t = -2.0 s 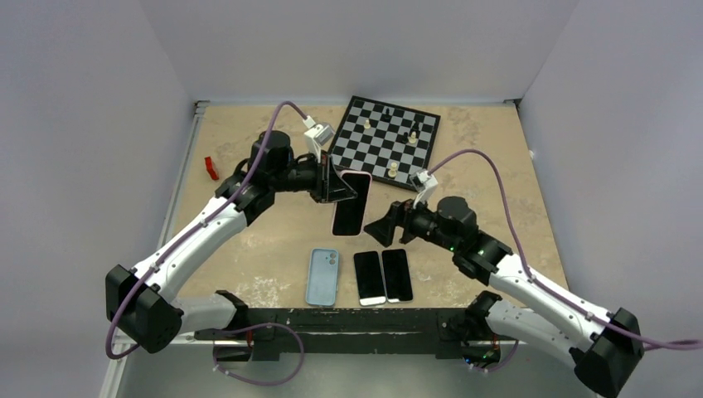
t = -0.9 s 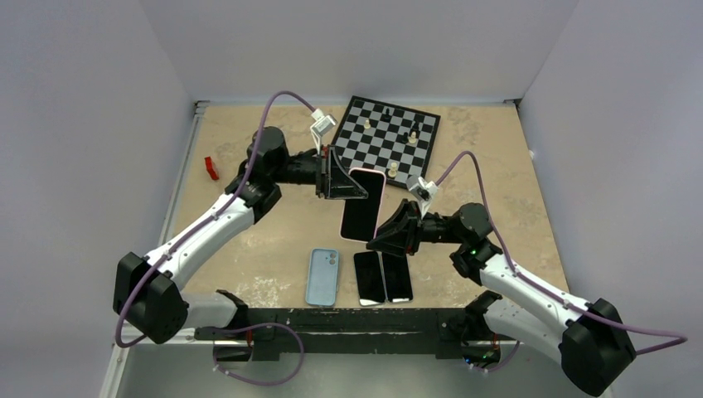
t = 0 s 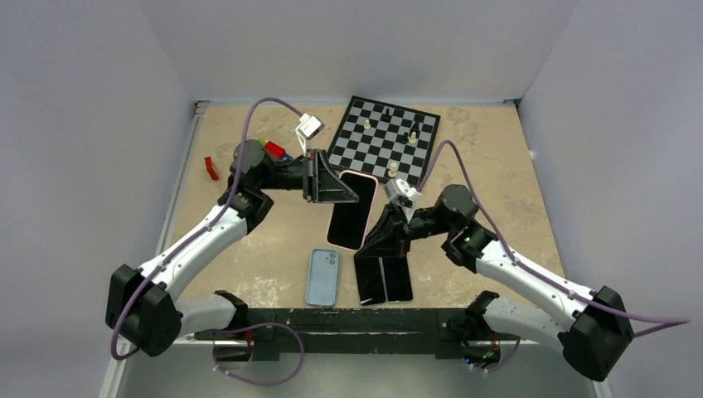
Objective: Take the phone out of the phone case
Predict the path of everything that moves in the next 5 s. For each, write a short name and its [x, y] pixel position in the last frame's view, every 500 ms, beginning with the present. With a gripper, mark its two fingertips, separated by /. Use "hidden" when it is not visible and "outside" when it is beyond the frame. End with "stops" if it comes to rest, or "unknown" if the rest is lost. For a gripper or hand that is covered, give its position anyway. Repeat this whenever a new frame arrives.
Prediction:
black smartphone: [353, 210] [343, 209] [337, 212] [340, 210] [339, 207] [335, 206] [333, 202] [331, 198] [325, 210] stops
pink phone case: [353, 210] [343, 209] [337, 212] [340, 210] [339, 207] [335, 206] [333, 202] [331, 198] [325, 210] stops
robot's left gripper: [360, 198]/[360, 198] [352, 195]/[352, 195] [340, 196]/[341, 197] [344, 192]/[345, 193] [348, 192]/[348, 193] [346, 191]/[346, 192] [348, 186]/[348, 186] [339, 175]/[339, 175] [333, 187]/[334, 187] stops
robot's right gripper: [355, 249]/[355, 247] [347, 248]/[344, 240] [360, 240]/[364, 217] [350, 247]/[347, 231] [345, 248]/[344, 245] [336, 242]/[335, 240] [330, 232]/[330, 229] [344, 228]/[348, 217] [348, 230]/[351, 222] [343, 239]/[342, 233] [339, 238]/[338, 233]

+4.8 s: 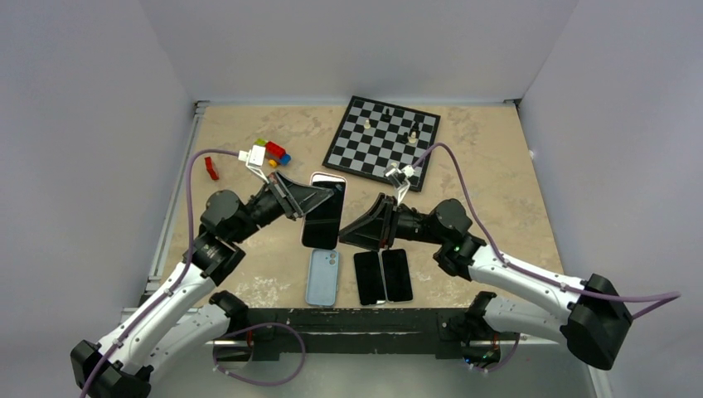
black smartphone: [323, 211] [322, 210] [321, 208] [322, 205] [320, 204] [320, 201] [328, 203] [345, 212] [353, 219] stops
pink phone case: [323, 211] [322, 210] [321, 208] [322, 205] [320, 204] [320, 201] [328, 203] [345, 212] [353, 219] stops
robot's left gripper: [330, 190]/[332, 190] [330, 189]/[331, 188] [331, 187]/[332, 187] [332, 184]/[333, 184] [325, 185]/[326, 184] [329, 182]/[329, 181] [337, 200]/[339, 200] [333, 217]/[337, 231] [334, 231]/[334, 244] [338, 239]/[337, 247] [338, 244]/[336, 253]
robot's right gripper: [339, 238]/[339, 233] [335, 237]/[335, 233] [332, 238]/[332, 233] [332, 234]/[331, 229] [322, 224]/[324, 222] [325, 218]/[325, 217] [334, 214]/[334, 214] [357, 224]/[357, 224] [359, 235]/[359, 235] stops

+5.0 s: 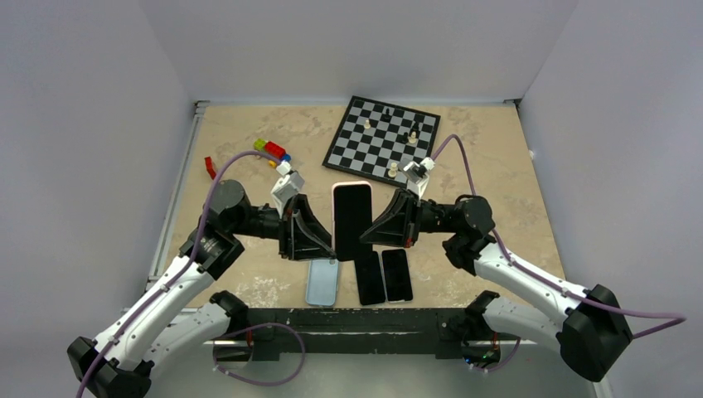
black smartphone: [353, 221] [353, 220] [352, 217] [346, 216] [349, 224] [351, 219] [351, 217] [351, 217] [356, 218] [376, 224] [409, 241]
pink phone case: [353, 221] [353, 220] [352, 217] [341, 211] [317, 209] [319, 252] [321, 272] [322, 272] [321, 276] [316, 275] [315, 276]
robot's left gripper: [338, 244]/[336, 253] [338, 247]/[337, 251] [340, 228]/[341, 235] [338, 215]/[339, 217] [308, 213]/[311, 213] [310, 272]/[313, 272] [315, 275]/[318, 275] [316, 276]/[319, 276] [316, 280]/[319, 280] [307, 281]/[325, 281] [303, 280]/[329, 280]
robot's right gripper: [359, 237]/[359, 237] [361, 241]/[361, 241] [357, 234]/[357, 233] [351, 231]/[350, 231] [356, 240]/[356, 240] [357, 233]/[357, 232] [357, 232]/[357, 231] [357, 232]/[357, 232] [357, 233]/[356, 232] [371, 235]/[372, 234] [418, 257]/[419, 257]

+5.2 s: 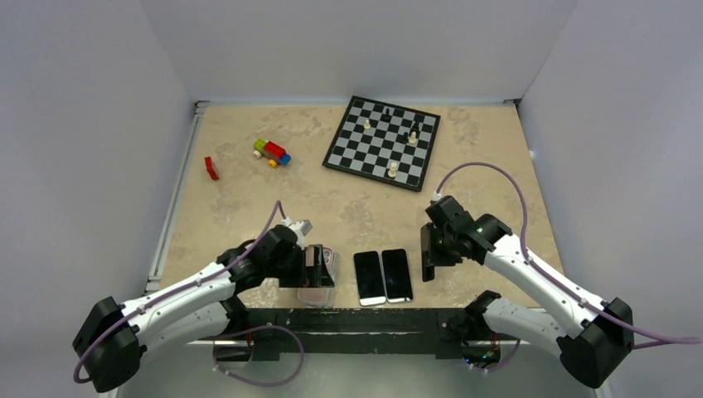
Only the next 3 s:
black smartphone: [427, 252] [427, 260] [422, 269] [421, 273] [424, 275] stops
robot's left gripper: [307, 283]/[333, 283] [313, 281]/[339, 280] [312, 282]/[338, 280] [311, 279]/[337, 277] [310, 277]/[337, 276] [306, 273]/[334, 273] [300, 258]/[329, 259]
robot's right gripper: [430, 263]/[431, 263] [430, 274]/[431, 274] [423, 281]/[424, 281] [419, 282]/[428, 282] [415, 279]/[439, 279] [410, 260]/[435, 261] [403, 239]/[427, 240]

